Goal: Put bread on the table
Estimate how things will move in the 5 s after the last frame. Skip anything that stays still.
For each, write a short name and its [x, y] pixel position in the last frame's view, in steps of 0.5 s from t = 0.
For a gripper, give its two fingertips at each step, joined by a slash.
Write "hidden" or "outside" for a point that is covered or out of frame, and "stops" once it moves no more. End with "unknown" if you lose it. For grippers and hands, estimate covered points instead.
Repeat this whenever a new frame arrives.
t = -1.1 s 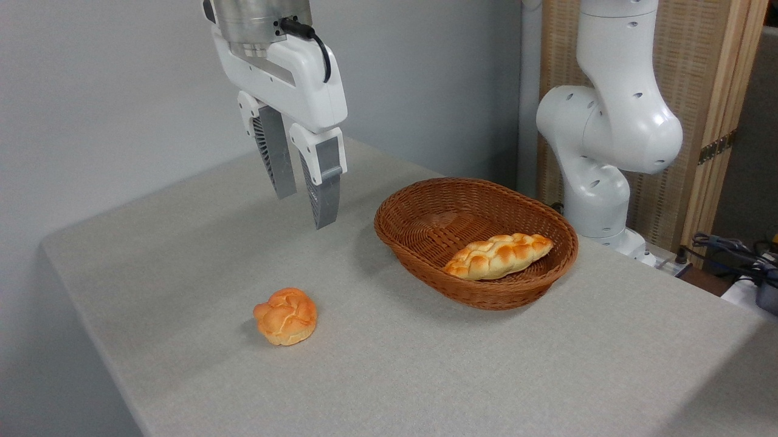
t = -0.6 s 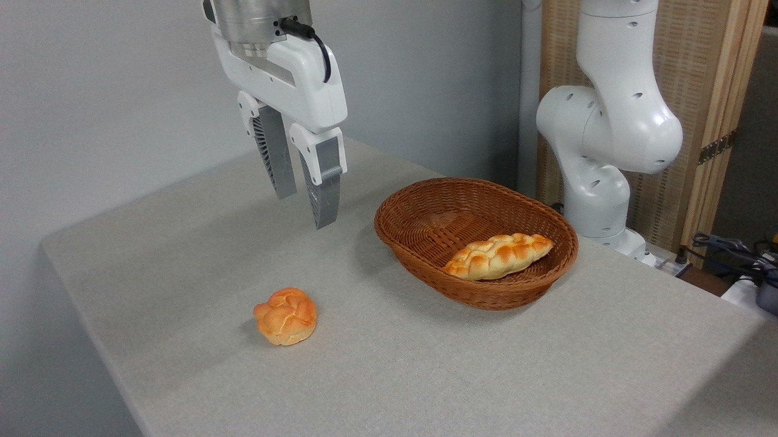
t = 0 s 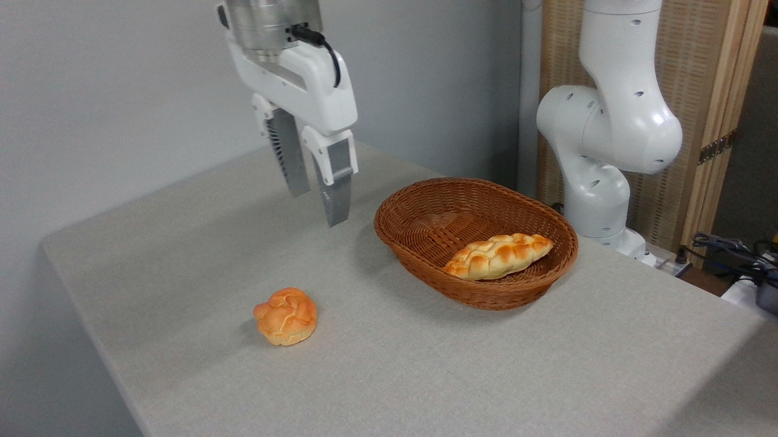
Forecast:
long braided bread loaf: [498, 257] [498, 257] [498, 257] [498, 257] [498, 257] [496, 256] [485, 234] [444, 231] [394, 314] [374, 354] [372, 359]
white gripper with gray fingers: [299, 194]/[338, 223] [399, 206]/[429, 231] [419, 220]/[446, 243] [439, 234]/[463, 256] [459, 248]/[480, 268] [466, 251]/[474, 261] [456, 224]/[464, 232] [419, 217]/[427, 223] [371, 301]/[378, 310] [333, 343]/[357, 361] [282, 289]/[319, 311]

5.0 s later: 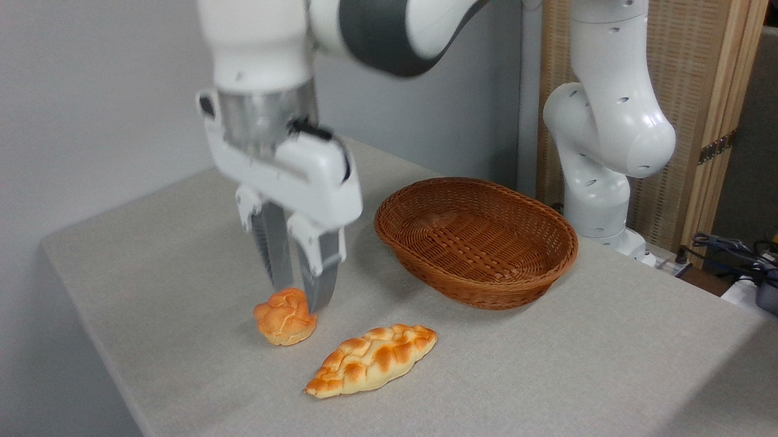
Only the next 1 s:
white gripper with gray fingers: [282, 289]/[319, 311] [280, 180]/[322, 211] [277, 187]/[319, 220]

